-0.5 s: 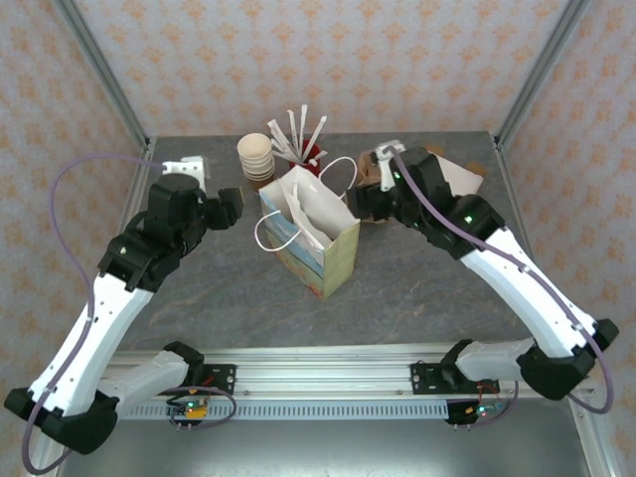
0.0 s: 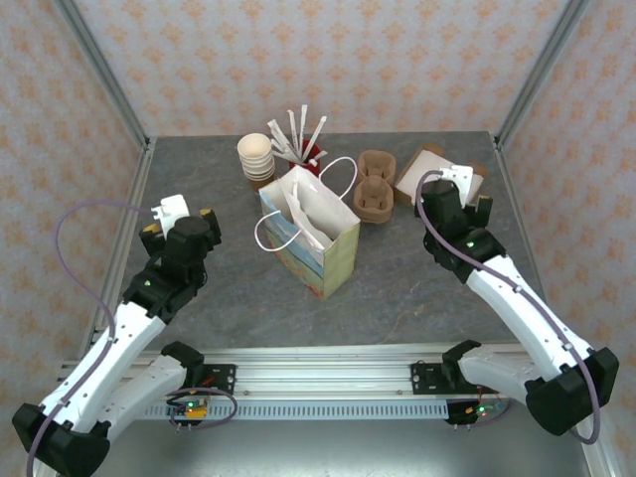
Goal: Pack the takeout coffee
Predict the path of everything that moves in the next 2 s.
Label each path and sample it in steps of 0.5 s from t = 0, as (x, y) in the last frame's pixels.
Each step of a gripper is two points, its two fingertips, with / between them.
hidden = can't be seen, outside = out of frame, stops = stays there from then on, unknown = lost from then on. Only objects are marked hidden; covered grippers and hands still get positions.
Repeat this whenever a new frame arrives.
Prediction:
robot's left gripper: (157, 226)/(200, 213) (167, 242)/(204, 233) (192, 227)/(228, 226) stops
robot's right gripper: (434, 192)/(478, 198) (438, 227)/(475, 236) (438, 219)/(472, 229) (433, 221)/(467, 230) (433, 221)/(467, 230)

